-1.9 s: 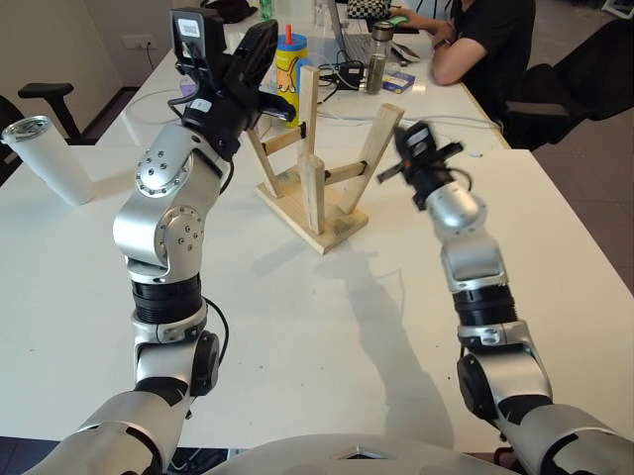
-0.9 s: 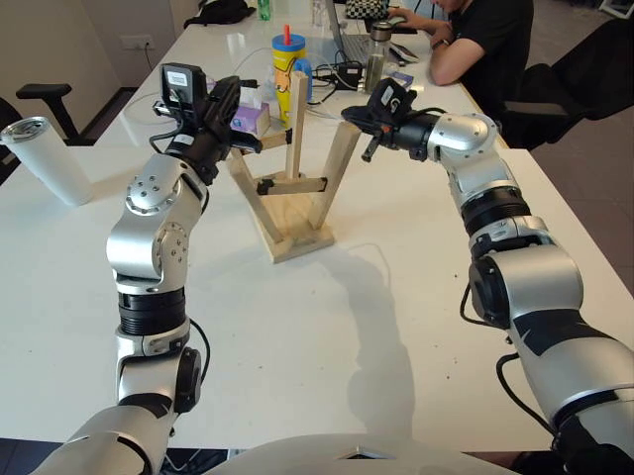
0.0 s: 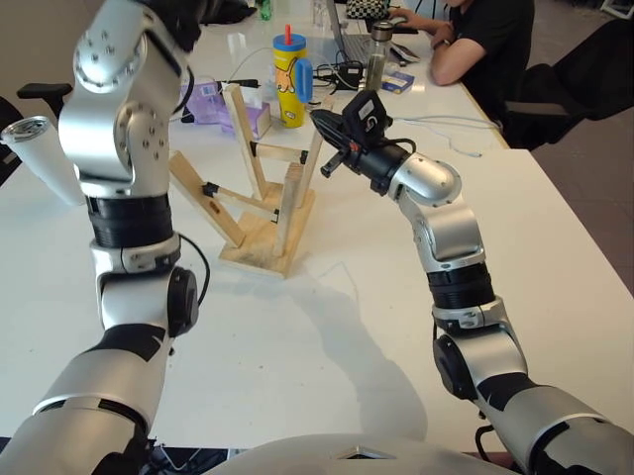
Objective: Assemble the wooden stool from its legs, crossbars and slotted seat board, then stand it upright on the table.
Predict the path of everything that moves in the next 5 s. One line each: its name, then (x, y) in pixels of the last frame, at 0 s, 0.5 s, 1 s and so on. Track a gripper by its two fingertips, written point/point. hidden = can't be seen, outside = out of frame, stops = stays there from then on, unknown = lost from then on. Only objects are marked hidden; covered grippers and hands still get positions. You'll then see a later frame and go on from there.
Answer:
wooden stool: (260, 192) (257, 192) (253, 197) (253, 198) (251, 198) (248, 199) (250, 196) (250, 196) (246, 198) (242, 199) (240, 199)
left gripper: outside (249, 141)/(256, 142) (254, 142)/(261, 144) (226, 113)/(233, 115) (212, 112)/(219, 114) (216, 137)/(223, 139) (219, 133)/(226, 135) (197, 1)/(205, 3) (216, 89)/(224, 91) (218, 117)/(225, 119) outside
right gripper: (310, 115)/(314, 110) (327, 98)/(332, 93) (337, 86)/(343, 82) (337, 86)/(343, 82) (337, 86)/(343, 82) (335, 76)/(341, 72) (331, 63)/(337, 59) (331, 62)/(337, 58) (333, 59)/(339, 55) stops

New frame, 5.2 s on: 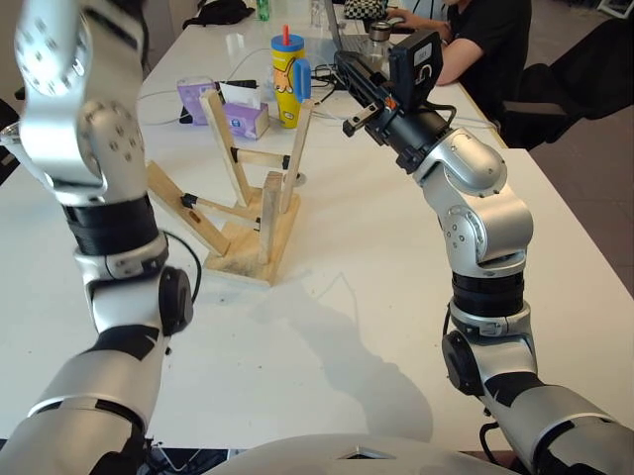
wooden stool: (239, 199) (232, 201) (209, 196) (200, 197) (188, 197) (175, 197) (180, 201) (180, 201) (180, 201) (231, 185) (232, 184)
left gripper: outside (199, 132)/(206, 134) (109, 22)/(119, 22) outside outside (151, 137)/(158, 138) (12, 0)/(28, 0) (1, 149)/(9, 151) (157, 260)/(162, 262) (239, 254)/(244, 257) (254, 254)/(259, 257)
right gripper: (334, 55)/(340, 51) (337, 55)/(343, 51) (338, 55)/(344, 51) (340, 51)/(346, 47) (341, 50)/(347, 47) (341, 50)/(347, 47) (342, 51)/(348, 47) (345, 53)/(351, 49) (345, 80)/(351, 76) (343, 106)/(348, 102) (338, 166)/(341, 161)

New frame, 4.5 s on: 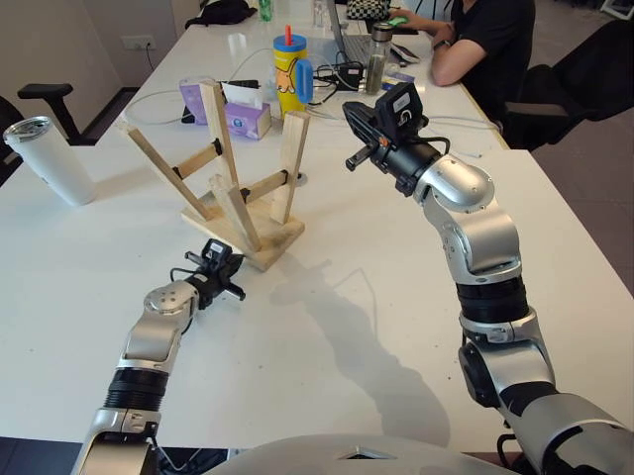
wooden stool: (231, 185) (232, 184) (233, 182) (236, 180) (235, 180) (242, 186) (276, 193) (280, 195) (280, 195) (284, 194) (290, 192)
left gripper: (239, 254)/(244, 257) (254, 254)/(259, 257) (268, 254)/(273, 257) (274, 249)/(279, 252) (241, 253)/(246, 256) (232, 246)/(237, 249) (242, 228)/(247, 231) (237, 231)/(242, 234) (238, 263)/(243, 266) (260, 275)/(264, 279) (285, 276)/(289, 280)
right gripper: (343, 106)/(348, 102) (338, 166)/(341, 161) (333, 226)/(335, 221) (350, 179)/(353, 174) (275, 163)/(277, 159) (240, 175)/(242, 170) (243, 157)/(247, 153) (352, 7)/(360, 5) (368, 155)/(374, 151) (347, 243)/(351, 238) (378, 238)/(383, 235)

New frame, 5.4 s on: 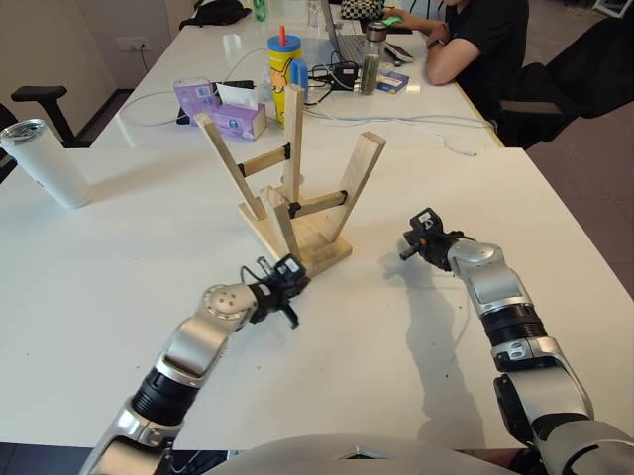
wooden stool: (294, 190) (295, 190) (296, 191) (294, 191) (290, 191) (287, 189) (284, 185) (282, 185) (289, 184) (292, 185) (295, 182)
left gripper: (305, 277)/(309, 281) (282, 273)/(285, 277) (258, 269)/(262, 273) (242, 267)/(247, 270) (239, 265)/(244, 268) (221, 243)/(226, 246) (192, 208)/(198, 210) (167, 140)/(174, 141) (203, 127)/(207, 132) (247, 123)/(249, 128) (219, 72)/(223, 77)
right gripper: (403, 235)/(408, 232) (379, 241)/(383, 237) (355, 247)/(359, 242) (336, 254)/(339, 249) (323, 263)/(326, 259) (330, 245)/(334, 240) (351, 207)/(356, 204) (348, 211)/(353, 208) (344, 207)/(349, 203) (352, 215)/(355, 210) (340, 210)/(344, 205)

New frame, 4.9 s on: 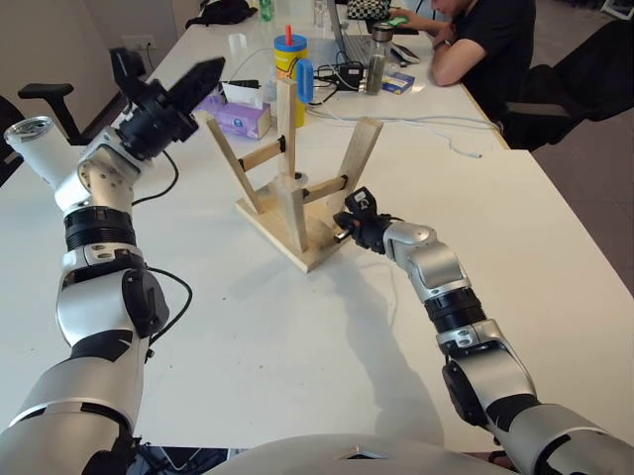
wooden stool: (294, 183) (298, 179) (302, 178) (312, 196) (335, 224) (342, 229) (343, 226) (341, 218) (339, 210) stops
left gripper: (221, 57)/(225, 62) (211, 132)/(214, 137) (216, 138)/(220, 143) (260, 162)/(263, 167) (290, 182)/(293, 187) (263, 243)/(267, 248) (243, 283)/(247, 287) (250, 275)/(254, 279) (257, 267)/(261, 271) (261, 258)/(265, 262) (258, 246)/(263, 250)
right gripper: (333, 218)/(337, 213) (369, 179)/(375, 176) (349, 204)/(354, 200) (350, 216)/(353, 211) (373, 247)/(375, 242) (404, 265)/(406, 260) (420, 272)/(423, 267) (414, 268)/(417, 263) (407, 264)/(411, 259) (404, 256)/(408, 252) (405, 244)/(409, 240)

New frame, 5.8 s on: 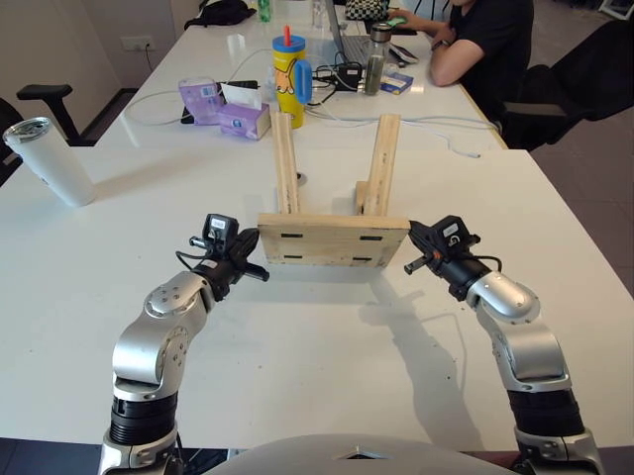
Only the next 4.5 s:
wooden stool: (334, 209) (329, 209) (326, 210) (326, 210) (325, 211) (329, 181) (322, 165) (325, 154) (322, 160) (320, 175)
left gripper: (255, 228)/(260, 232) (262, 245)/(267, 249) (265, 256)/(270, 260) (250, 241)/(256, 245) (251, 243)/(257, 247) (245, 202)/(251, 206) (240, 192)/(247, 196) (236, 161)/(243, 165) (232, 140)/(239, 144) (232, 130)/(239, 133)
right gripper: (407, 225)/(411, 221) (402, 238)/(406, 234) (395, 251)/(400, 247) (386, 257)/(391, 252) (386, 257)/(391, 252) (393, 224)/(398, 219) (400, 188)/(405, 183) (406, 171)/(412, 166) (410, 147)/(416, 142) (408, 138)/(414, 134)

